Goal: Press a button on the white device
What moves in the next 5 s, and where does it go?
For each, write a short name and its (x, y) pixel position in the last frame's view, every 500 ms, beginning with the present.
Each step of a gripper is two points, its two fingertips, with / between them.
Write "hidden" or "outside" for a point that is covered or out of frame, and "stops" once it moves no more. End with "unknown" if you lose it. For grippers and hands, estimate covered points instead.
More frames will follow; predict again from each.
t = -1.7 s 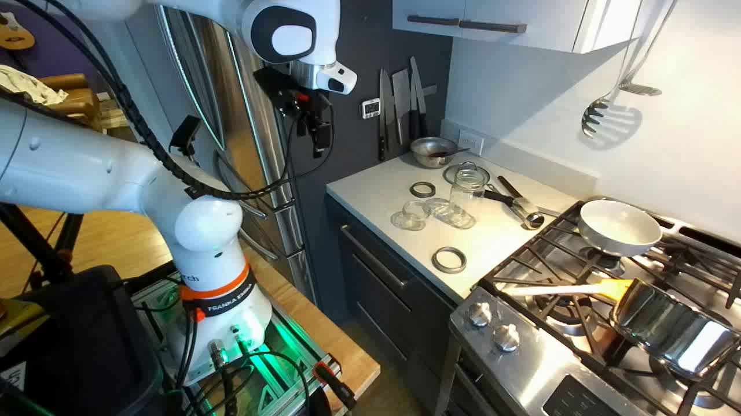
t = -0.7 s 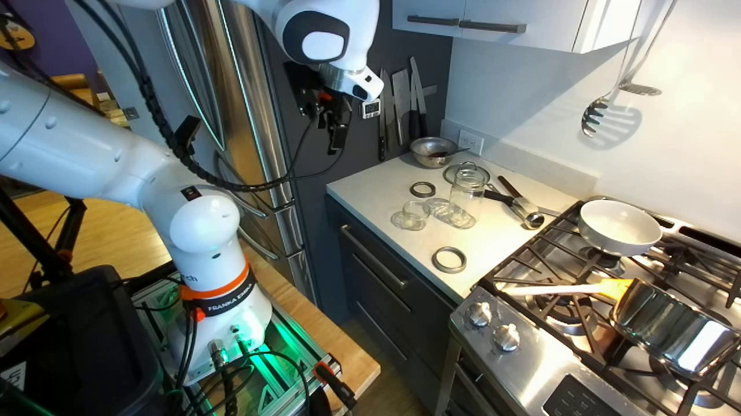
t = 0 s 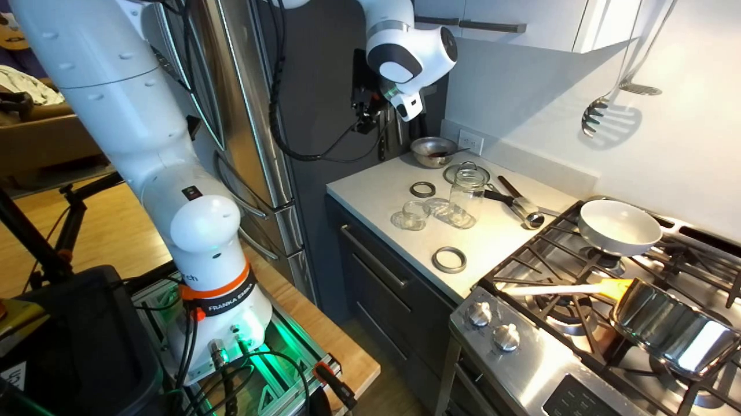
gripper: (352, 131)/(352, 104) (355, 128)/(359, 102) (361, 124)/(369, 97) (364, 126)/(379, 103) (366, 129)/(382, 111) (370, 122)/(381, 113) (374, 118)/(375, 118) stops

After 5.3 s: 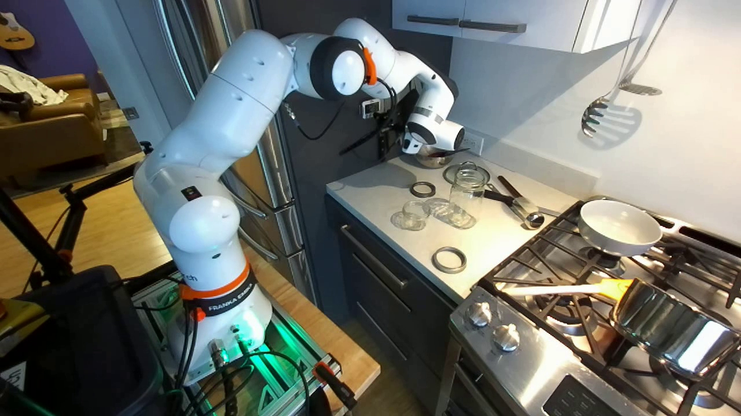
gripper: (374, 117)/(374, 117) (374, 117)/(374, 117) (374, 118)/(374, 118) (374, 118)/(375, 118) (375, 117)/(375, 117) (375, 117)/(375, 116) (375, 117)/(375, 116) (378, 117)/(378, 117) (377, 121)/(383, 114) (375, 126)/(389, 112) (377, 128)/(392, 113)

